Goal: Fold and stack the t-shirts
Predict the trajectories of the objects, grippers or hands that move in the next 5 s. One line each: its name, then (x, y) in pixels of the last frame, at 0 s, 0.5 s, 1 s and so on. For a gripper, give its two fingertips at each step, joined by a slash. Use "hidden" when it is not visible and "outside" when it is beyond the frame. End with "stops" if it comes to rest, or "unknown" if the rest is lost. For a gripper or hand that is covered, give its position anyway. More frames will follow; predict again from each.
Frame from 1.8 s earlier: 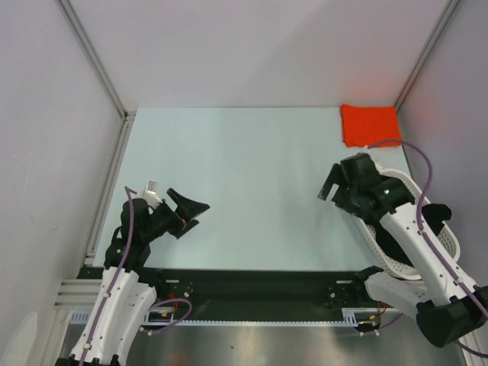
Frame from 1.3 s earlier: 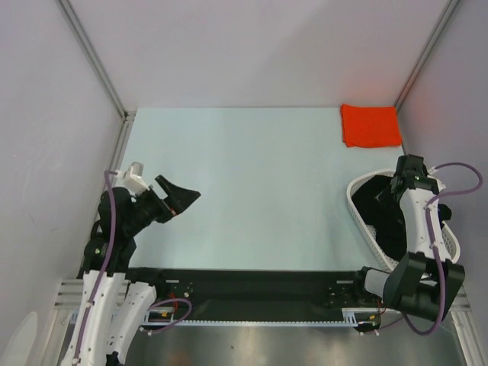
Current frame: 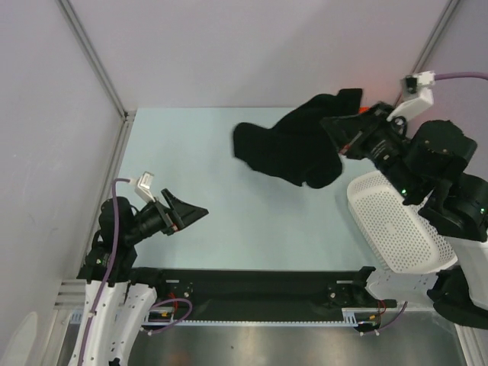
black t-shirt: (297, 143) (221, 240) (220, 240) (220, 240) (222, 235) (243, 204) (274, 179) (261, 198) (251, 201) stops
robot's left gripper: (196, 215)/(207, 209) (178, 221)/(193, 211) (181, 243)/(197, 225) (179, 254)/(192, 237) (186, 247)/(188, 245) (164, 180)/(164, 180) (159, 176)/(159, 176) (172, 186)/(175, 183) (160, 204)/(178, 190) (167, 237)/(175, 223) (169, 239)/(173, 228)
robot's right gripper: (323, 118)/(323, 118) (290, 211)/(311, 213) (266, 226)/(284, 228) (262, 218)/(270, 221) (263, 216)/(263, 216) (289, 170)/(289, 170) (339, 146)/(339, 146) (290, 120)/(297, 121) (294, 184)/(310, 185) (298, 242)/(312, 243) (300, 237)/(315, 239)

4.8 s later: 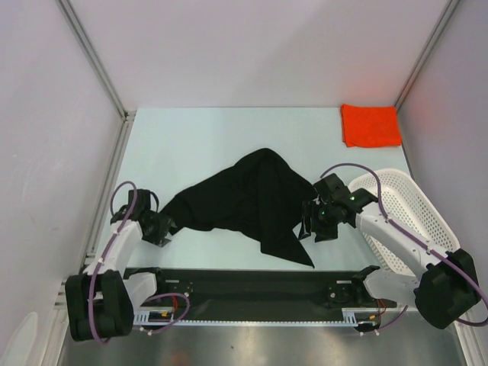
black t-shirt: (251, 201) (251, 201) (251, 201) (251, 201) (251, 201) (245, 193) (221, 187) (233, 162) (274, 177) (280, 198) (254, 201)
robot's left gripper: (169, 239)/(173, 227) (172, 234)/(174, 227) (163, 222)/(163, 222) (161, 226)/(161, 226) (163, 225)/(163, 225) (157, 184)/(157, 184) (109, 131)/(109, 131) (123, 90)/(123, 90) (72, 139)/(72, 139) (58, 118)/(58, 118) (142, 127)/(142, 127)
robot's right gripper: (299, 238)/(314, 240) (302, 236)/(317, 238) (306, 254)/(317, 255) (306, 268)/(318, 267) (308, 266)/(311, 266) (319, 183)/(319, 183) (352, 132)/(352, 132) (374, 63)/(374, 63) (447, 62)/(447, 62) (480, 4)/(480, 4) (318, 57)/(318, 57)

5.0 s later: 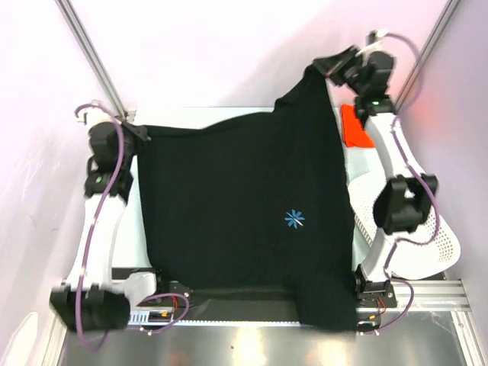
black t-shirt: (253, 201) (252, 188) (251, 187) (251, 187) (248, 165) (238, 143) (245, 192) (247, 216) (244, 212) (240, 203) (243, 200)
robot's left gripper: (142, 127)/(142, 127) (157, 136)/(157, 136) (157, 137)/(157, 137) (159, 143)/(159, 143) (148, 119)/(148, 119) (80, 36)/(80, 36) (5, 135)/(5, 135) (65, 93)/(65, 93) (136, 153)/(136, 153) (134, 157)/(134, 157) (140, 150)/(140, 150)
robot's right gripper: (315, 61)/(315, 61) (296, 84)/(296, 84) (296, 103)/(296, 103) (306, 106)/(306, 106) (323, 53)/(323, 53) outside outside (387, 2)/(387, 2) (286, 82)/(286, 82) (276, 99)/(276, 99) (294, 86)/(294, 86)

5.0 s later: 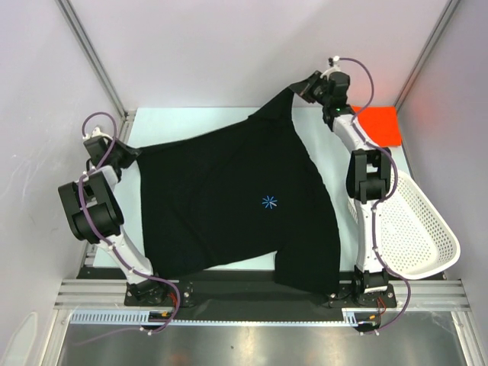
black t-shirt: (243, 200) (244, 197) (239, 197) (234, 197) (235, 182) (235, 174) (238, 186) stops
robot's left gripper: (139, 151)/(139, 151) (139, 145)/(139, 145) (125, 141)/(125, 141) (126, 142)/(126, 142) (128, 128)/(128, 128) (127, 122)/(127, 122) (127, 142)/(134, 133) (139, 216)/(144, 207) (135, 239)/(139, 231) (136, 248)/(142, 236) (142, 240)/(143, 239)
robot's right gripper: (292, 87)/(292, 87) (295, 79)/(295, 79) (270, 82)/(270, 82) (260, 85)/(260, 85) (284, 58)/(284, 58) (288, 46)/(288, 46) (295, 70)/(305, 80) (287, 151)/(304, 160) (290, 166)/(307, 175) (288, 166)/(305, 176) (289, 178)/(306, 188)

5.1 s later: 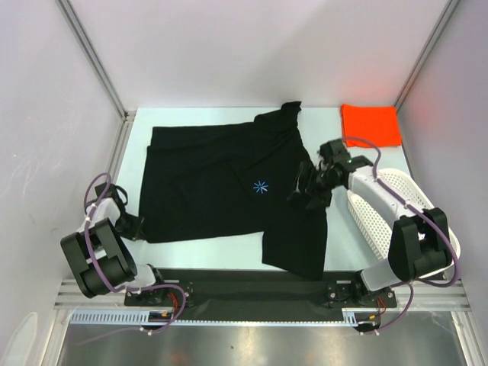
black t-shirt: (238, 188) (238, 188) (238, 188) (238, 188) (238, 188) (238, 187) (239, 187) (240, 182) (240, 148) (221, 139) (221, 178)
white perforated basket: (403, 223) (403, 223) (404, 223) (408, 223) (416, 223) stops
robot's left gripper: (143, 238)/(143, 238) (145, 232)/(145, 232) (149, 225)/(149, 225) (150, 225)/(150, 225) (150, 224)/(150, 224) (150, 224)/(150, 224) (152, 228)/(152, 228) (146, 222)/(146, 222) (124, 164)/(124, 164) (68, 107)/(68, 107) outside
robot's right gripper: (288, 198)/(306, 207) (304, 245)/(316, 250) (320, 249)/(333, 255) (324, 242)/(336, 247) (321, 229)/(337, 234) (322, 243)/(331, 245) (320, 247)/(324, 248) (325, 229)/(325, 229) (329, 132)/(329, 132) (388, 84)/(388, 84) (475, 45)/(475, 45)

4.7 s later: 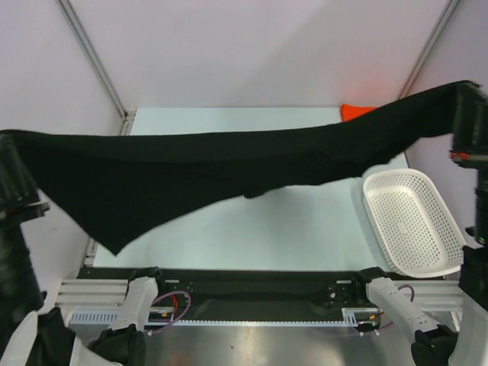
black t-shirt: (213, 165) (228, 190) (241, 199) (248, 189) (248, 190) (247, 193) (246, 197) stops
robot's left gripper: (1, 126)/(1, 126) (77, 98)/(77, 98) (139, 145)/(139, 145) (150, 151)/(150, 151) (155, 155)/(155, 155) (156, 164)/(156, 164) (149, 173)/(149, 173) stops
robot's right gripper: (462, 77)/(462, 77) (367, 28)/(367, 28) (303, 93)/(303, 93) (306, 97)/(306, 97) (309, 96)/(309, 96) (309, 122)/(309, 122) (312, 130)/(312, 130) (311, 135)/(311, 135) (311, 136)/(311, 136) (310, 142)/(310, 142) (310, 146)/(310, 146)

